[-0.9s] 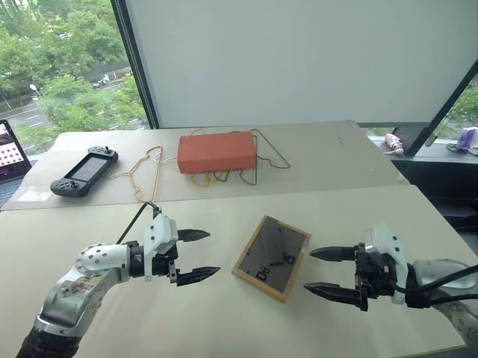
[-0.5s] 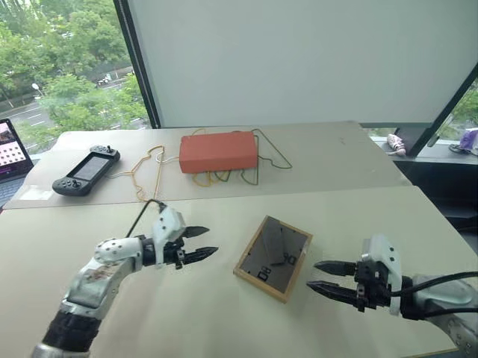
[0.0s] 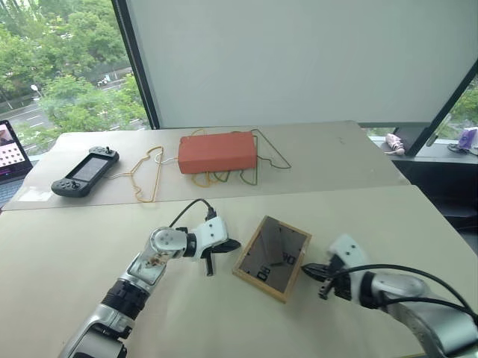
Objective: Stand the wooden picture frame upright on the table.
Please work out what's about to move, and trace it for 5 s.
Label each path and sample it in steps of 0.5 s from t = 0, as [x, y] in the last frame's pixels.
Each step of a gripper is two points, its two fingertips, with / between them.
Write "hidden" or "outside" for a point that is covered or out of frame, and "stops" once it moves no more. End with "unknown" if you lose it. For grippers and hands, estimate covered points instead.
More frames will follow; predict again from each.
wooden picture frame: [272, 258] [255, 257] [241, 256] [246, 255] [244, 254] [241, 253] [245, 250] [248, 249] [250, 251] [253, 254] [253, 254]
left gripper: [240, 243]/[240, 245] [225, 256]/[225, 257] [210, 268]/[210, 270] [197, 267]/[200, 252] [207, 270]/[211, 246] [220, 273]/[224, 254] [225, 268]/[229, 255] [229, 268]/[232, 256] [231, 270]/[234, 259] [233, 273]/[236, 262] [233, 274]/[236, 262]
right gripper: [302, 266]/[301, 268] [283, 260]/[283, 263] [268, 256]/[268, 258] [279, 268]/[279, 270] [276, 270]/[275, 273] [269, 268]/[269, 271] [291, 254]/[290, 256] [250, 224]/[249, 226] [242, 230]/[240, 233] [245, 233]/[242, 239] [288, 244]/[286, 268]

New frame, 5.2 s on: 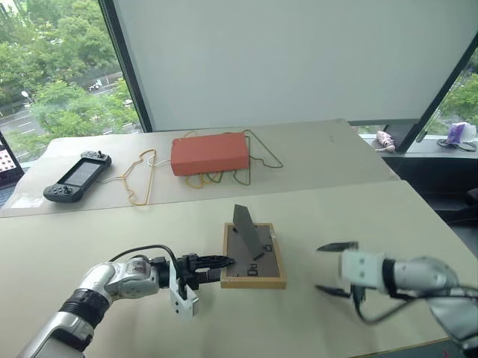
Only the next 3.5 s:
wooden picture frame: [252, 254] [252, 253] [250, 245] [261, 209] [264, 216] [261, 217] stops
left gripper: [232, 273]/[235, 261] [232, 271]/[236, 260] [231, 263]/[234, 251] [217, 239]/[203, 209] [224, 254]/[208, 223] [203, 243]/[202, 225] [176, 230]/[195, 227] [162, 222]/[189, 224]
right gripper: [316, 250]/[314, 286] [263, 245]/[267, 277] [263, 249]/[266, 265] [270, 207]/[269, 222] [281, 207]/[279, 212] [308, 217]/[294, 220] [346, 230]/[318, 231] [365, 231]/[329, 230]

